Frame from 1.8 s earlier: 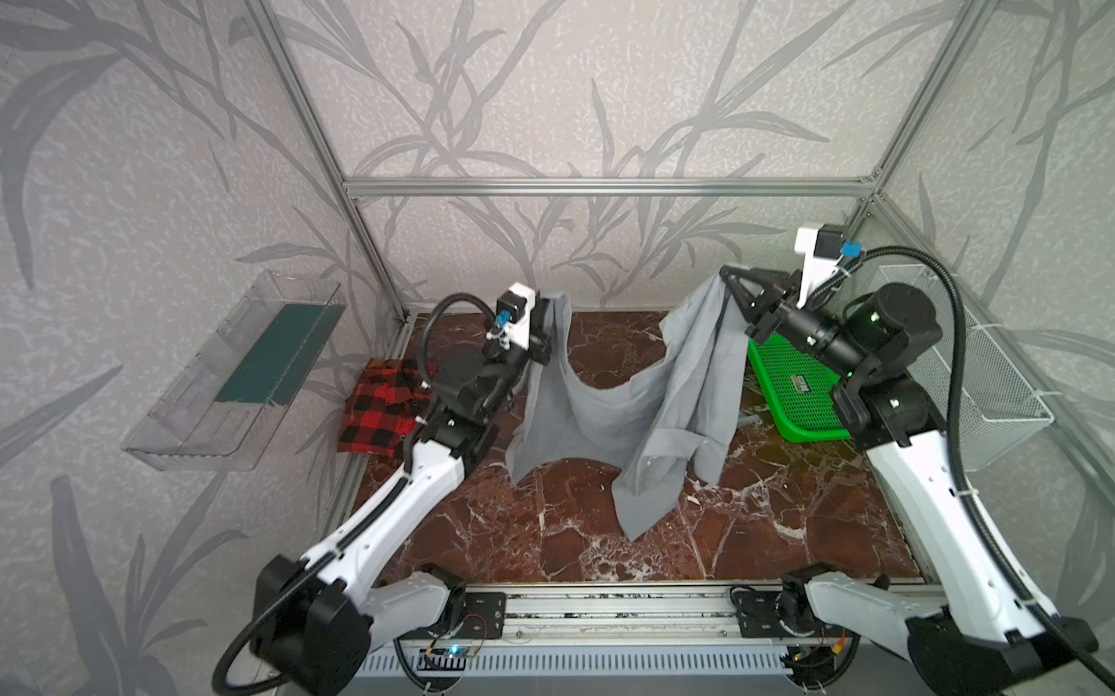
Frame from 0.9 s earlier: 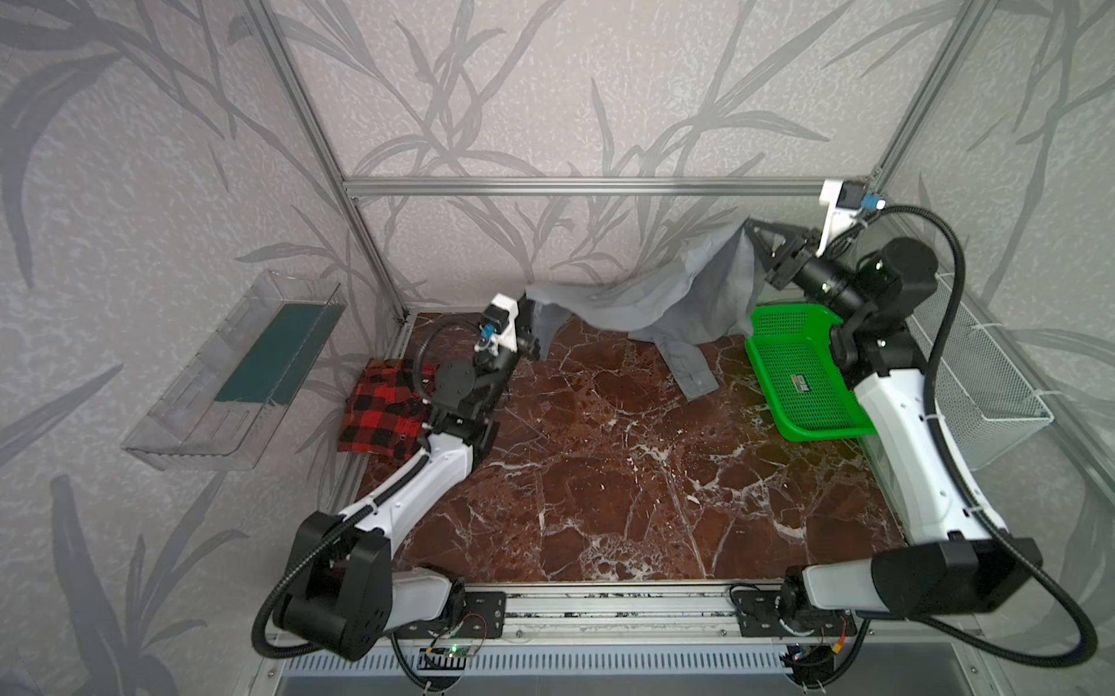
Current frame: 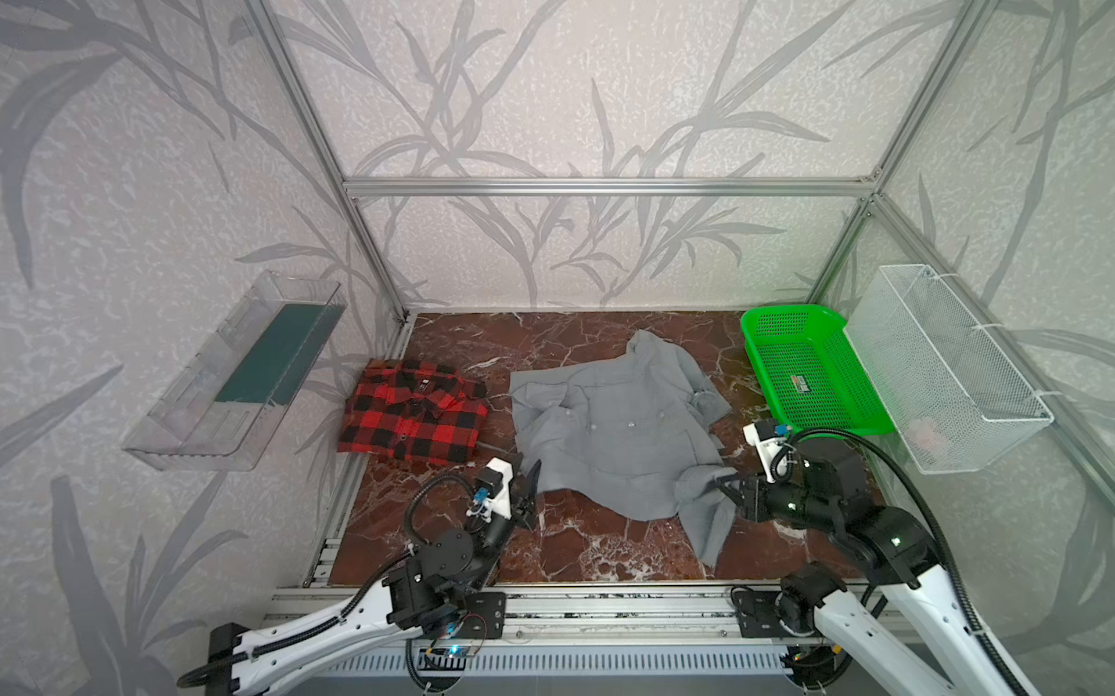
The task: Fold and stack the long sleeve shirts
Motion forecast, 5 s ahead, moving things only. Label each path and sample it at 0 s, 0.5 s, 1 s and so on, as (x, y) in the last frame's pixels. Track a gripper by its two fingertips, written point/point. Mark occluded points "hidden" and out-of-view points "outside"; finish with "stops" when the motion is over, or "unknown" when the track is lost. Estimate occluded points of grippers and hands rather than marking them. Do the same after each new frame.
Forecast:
grey long sleeve shirt: (627, 435) (620, 440) (617, 437) (611, 432) (610, 430) (613, 430) (746, 459) (740, 482) (624, 402) (624, 392) (624, 402)
robot's left gripper: (529, 456)/(542, 462) (532, 451)/(559, 463) (507, 490)/(543, 499) (490, 539)/(531, 534) (513, 540)/(538, 535) (530, 536)/(530, 536) (528, 400)/(528, 400) (470, 316)/(471, 316) (501, 294)/(501, 294) (529, 305)/(529, 305) (494, 301)/(527, 286)
robot's right gripper: (717, 482)/(717, 482) (717, 499)/(718, 499) (718, 464)/(718, 464) (725, 444)/(725, 444) (722, 444)/(722, 444) (729, 435)/(729, 435) (855, 381)/(855, 381) (862, 317)/(862, 317) (734, 253)/(735, 253) (690, 285)/(692, 286) (693, 269)/(718, 275)

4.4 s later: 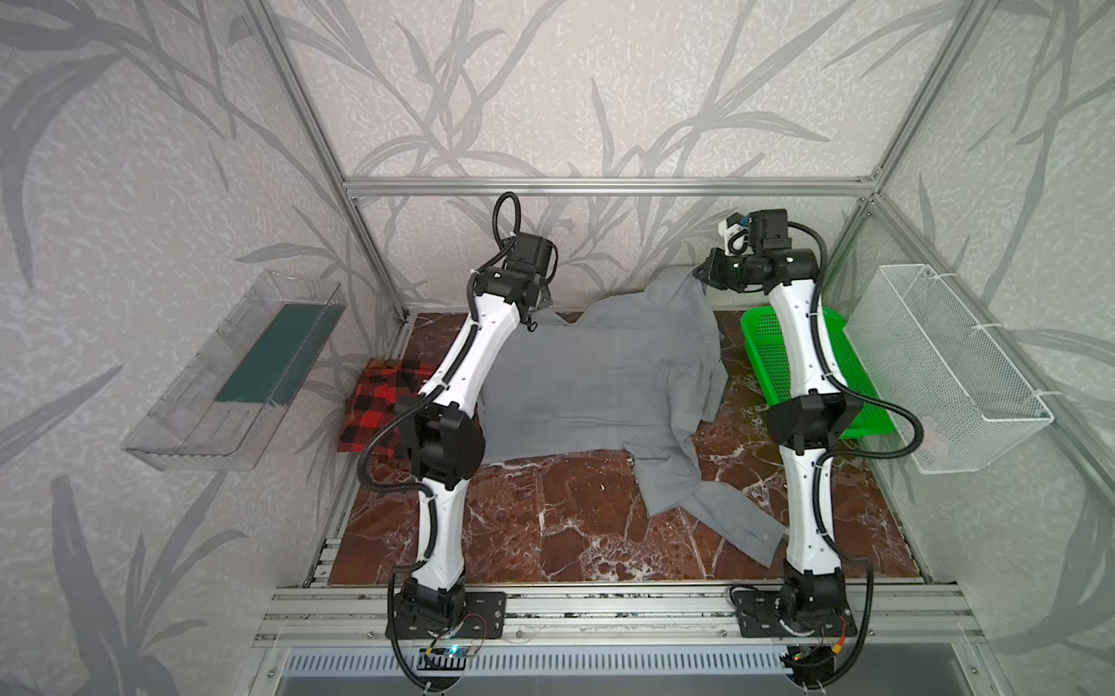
grey long sleeve shirt: (624, 390) (624, 399) (624, 405) (624, 407) stops
robot's left gripper: (525, 299)/(525, 299) (498, 310)/(523, 298) (489, 356)/(526, 337) (494, 431)/(528, 416) (493, 467)/(525, 451) (490, 507)/(524, 488) (491, 434)/(529, 418) (490, 390)/(523, 383) (498, 382)/(526, 378) (500, 365)/(518, 361) (499, 351)/(523, 345)
robot's right gripper: (695, 272)/(695, 272) (690, 275)/(714, 281) (665, 370)/(690, 372) (643, 470)/(667, 465) (660, 502)/(669, 500) (702, 534)/(702, 534) (681, 425)/(706, 428) (680, 374)/(702, 380) (683, 373)/(690, 375) (687, 321)/(688, 321) (686, 314)/(686, 314)

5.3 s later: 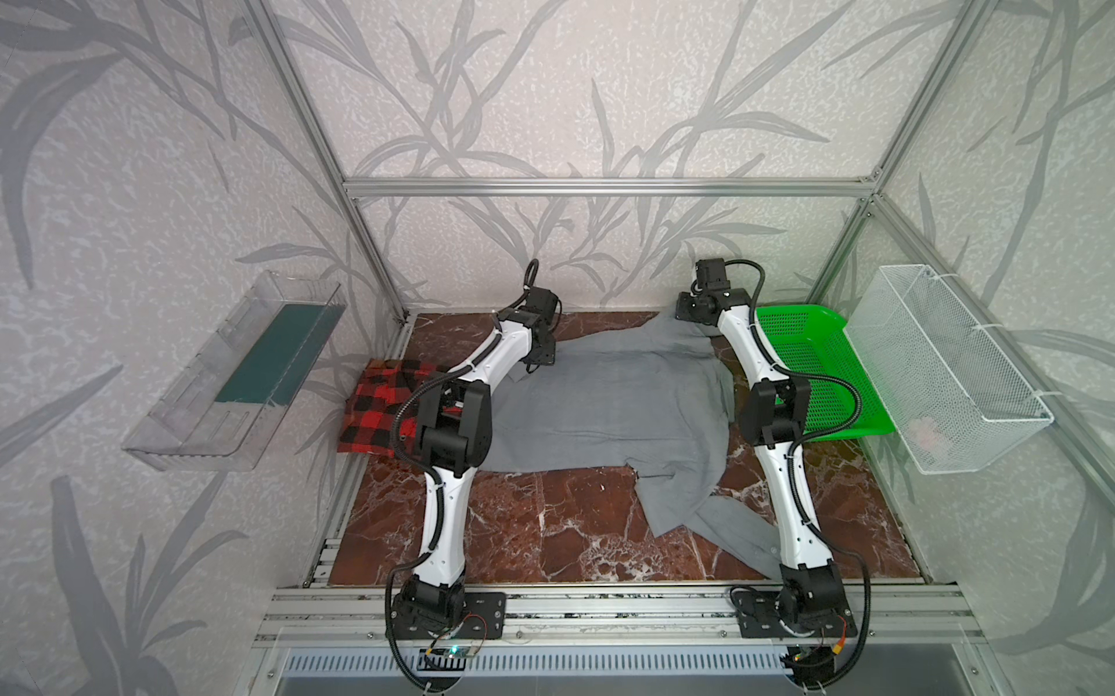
robot's left gripper: (518, 355)/(545, 356) (531, 346)/(556, 355) (472, 300)/(499, 304) (499, 334)/(529, 334) (494, 425)/(525, 416) (473, 480)/(507, 466) (472, 470)/(502, 454) (482, 463)/(504, 452) (501, 455)/(501, 455) (498, 471)/(498, 471) (498, 465)/(498, 464)
robot's right gripper: (685, 308)/(685, 308) (685, 309)/(685, 309) (683, 319)/(683, 319) (678, 273)/(696, 277) (675, 359)/(694, 363) (655, 460)/(682, 456) (646, 510)/(675, 497) (650, 521)/(672, 510) (666, 517)/(668, 515) (704, 480)/(704, 480) (725, 463)/(725, 463)

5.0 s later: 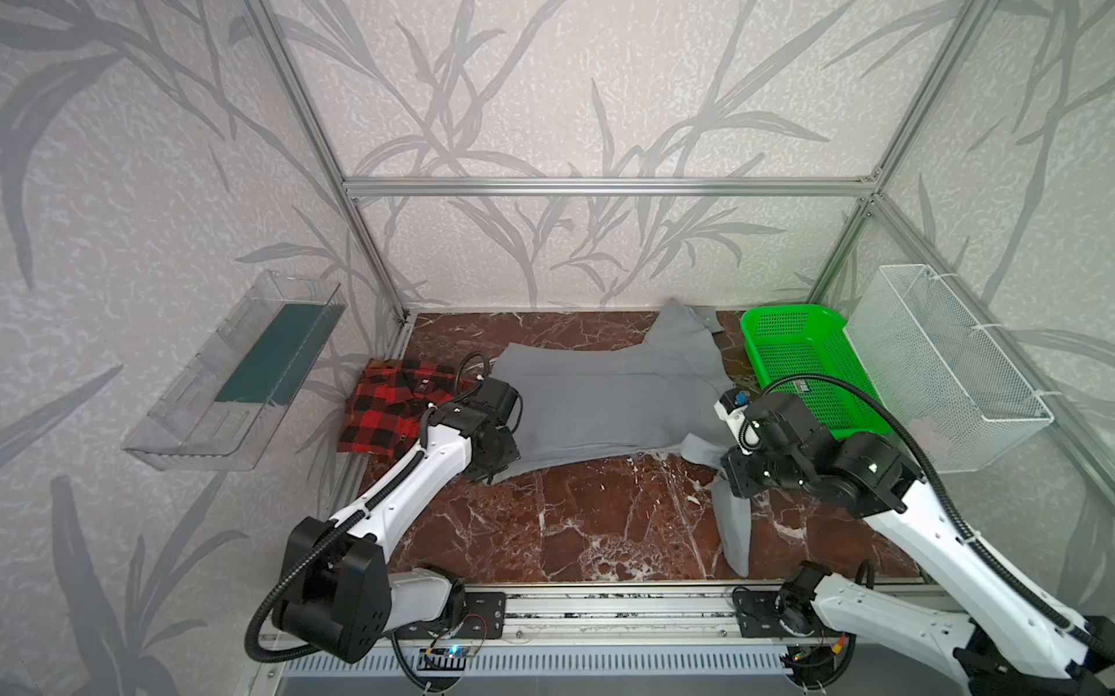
robot's left gripper: (498, 465)/(498, 464) (504, 449)/(504, 449) (501, 449)/(501, 449) (500, 444)/(501, 444) (487, 427)/(506, 422) (474, 407)/(517, 391) (474, 411)/(517, 398) (476, 411)/(518, 398) (480, 411)/(522, 399) (539, 384)/(574, 393) (613, 387)/(645, 387)
robot's right gripper: (725, 463)/(725, 463) (718, 435)/(719, 435) (718, 426)/(718, 426) (712, 430)/(712, 429) (697, 424)/(707, 420) (689, 397)/(718, 395) (698, 431)/(737, 436) (694, 496)/(711, 498) (675, 388)/(675, 388) (659, 358)/(659, 358) (658, 362)/(659, 362)

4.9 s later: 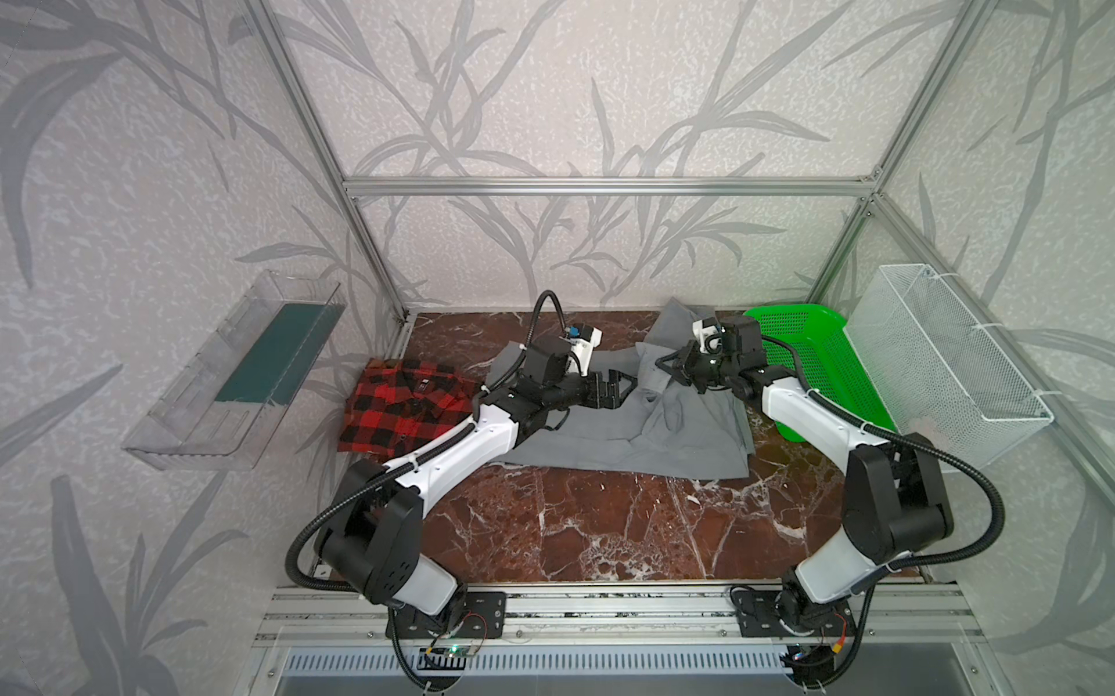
robot's left gripper: (605, 377)/(637, 383) (625, 390)/(646, 374) (640, 377)/(652, 361) (656, 360)/(656, 360) (648, 291)/(648, 291) (663, 341)/(663, 341) (660, 332)/(660, 333) (678, 295)/(678, 295) (679, 324)/(679, 324) (621, 341)/(621, 341) (604, 377)/(604, 377)
robot's right gripper: (657, 362)/(657, 362) (660, 347)/(660, 347) (662, 350)/(662, 350) (660, 356)/(660, 356) (694, 343)/(699, 351) (697, 358)/(704, 365) (683, 381)/(688, 387) (646, 415)/(652, 418) (650, 411)/(656, 415) (662, 407)/(669, 411) (693, 412)/(702, 414)

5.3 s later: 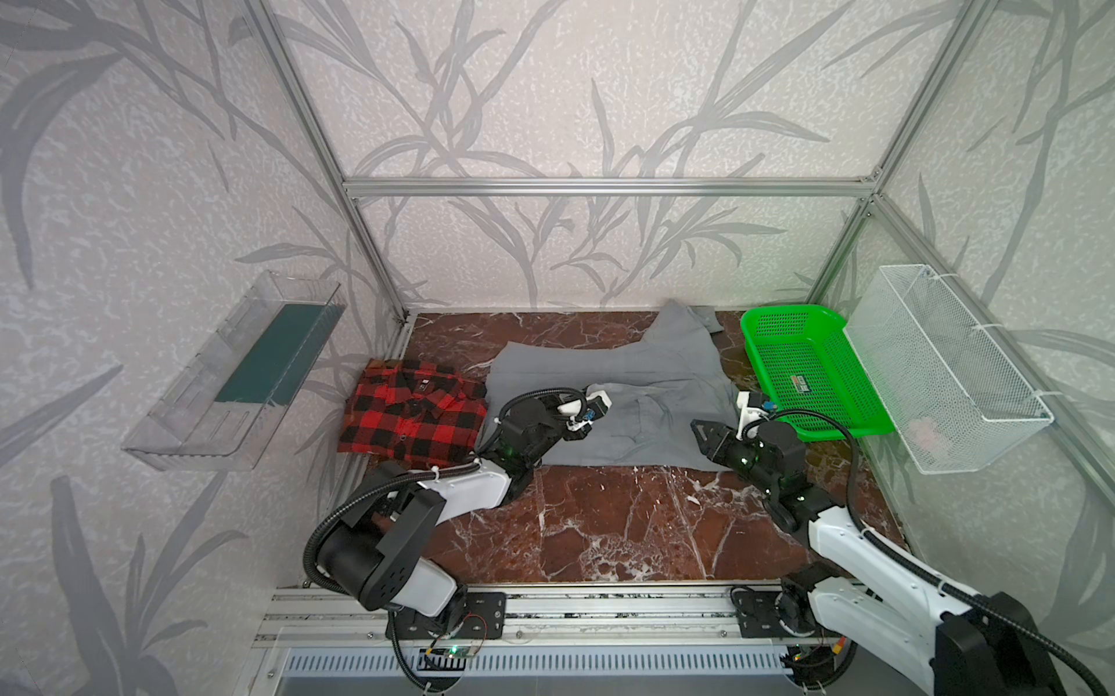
robot's left gripper: (593, 389)/(593, 389) (566, 375)/(566, 375) (565, 378)/(565, 378) (575, 386)/(575, 386) (576, 386)/(576, 386) (576, 387)/(576, 387) (554, 357)/(564, 362) (447, 327)/(477, 319) (430, 374)/(461, 365) (430, 381)/(459, 372) (463, 393)/(490, 388)
robot's right gripper: (693, 422)/(703, 426) (689, 418)/(699, 423) (679, 375)/(688, 380) (628, 377)/(644, 370) (600, 390)/(612, 367) (593, 401)/(595, 393) (584, 393)/(584, 393) (559, 407)/(559, 407) (535, 440)/(537, 435) (518, 458)/(529, 434) (568, 413)/(585, 401)

